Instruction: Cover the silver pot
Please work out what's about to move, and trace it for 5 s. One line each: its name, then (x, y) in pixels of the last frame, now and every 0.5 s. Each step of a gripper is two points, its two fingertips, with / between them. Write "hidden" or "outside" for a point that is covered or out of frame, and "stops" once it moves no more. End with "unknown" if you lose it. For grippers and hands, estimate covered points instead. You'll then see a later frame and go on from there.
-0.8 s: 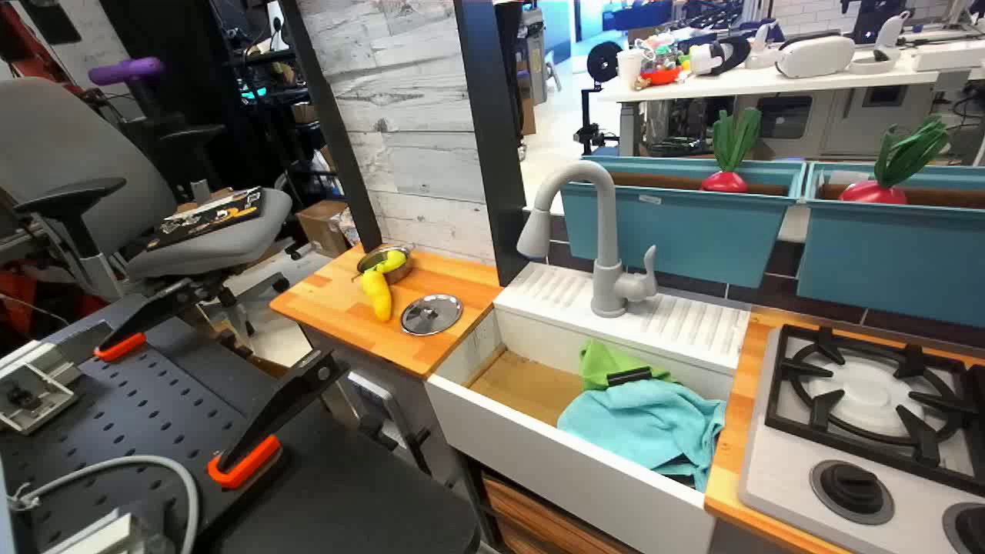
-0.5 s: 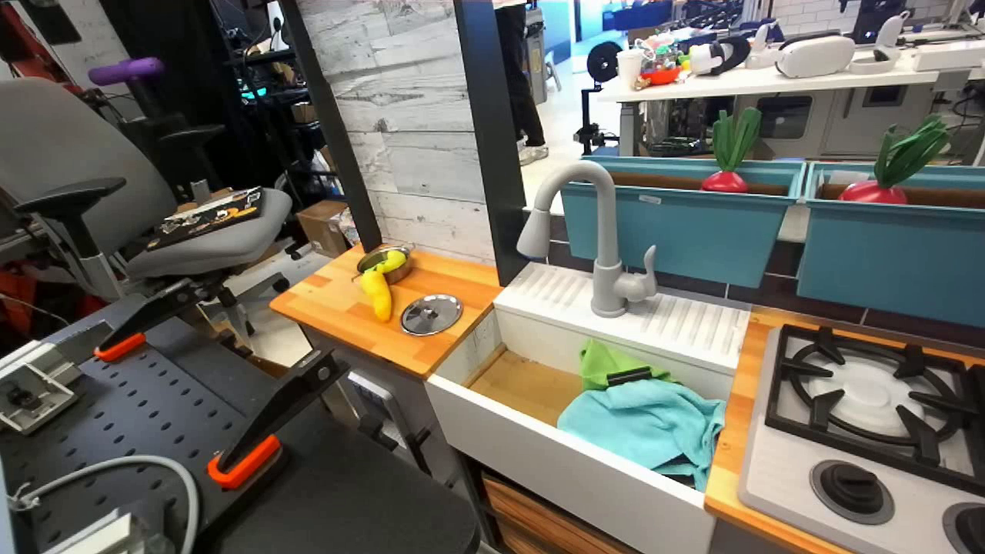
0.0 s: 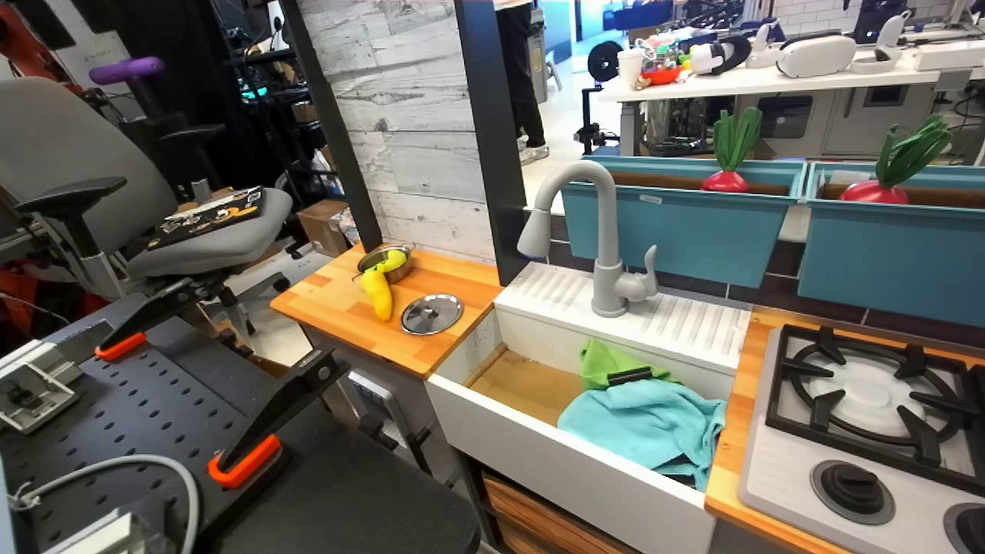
silver pot lid: (431, 314) (431, 314) (431, 314) (431, 314) (431, 314) (431, 314) (431, 314) (438, 307) (431, 283) (419, 257) (397, 248)
gripper: (113, 30)/(70, 46) (263, 78)/(215, 84) (378, 188)/(333, 181) (413, 242)/(370, 230) (436, 281)/(395, 262) (443, 307)/(404, 287) (441, 323)/(411, 307) (441, 309)/(430, 303) (440, 297)/(432, 293) (422, 259)/(413, 256) (396, 247)/(388, 244)

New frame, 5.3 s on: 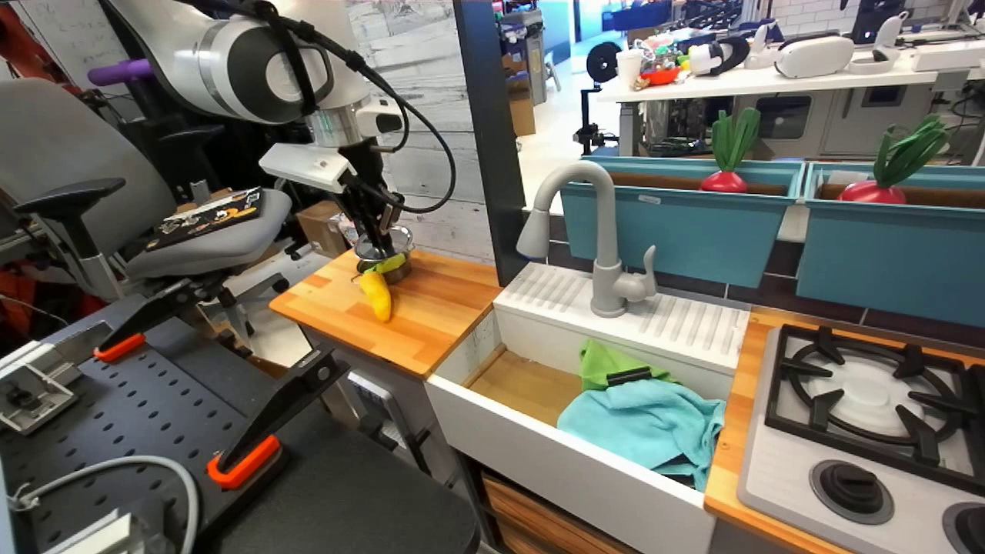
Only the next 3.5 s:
gripper: (386, 244)/(377, 242) (385, 254)/(377, 251) (387, 255)/(379, 253) (385, 253)/(377, 251) (385, 254)/(375, 251) (400, 255)/(369, 248) (402, 254)/(365, 245) (385, 249)/(347, 240)

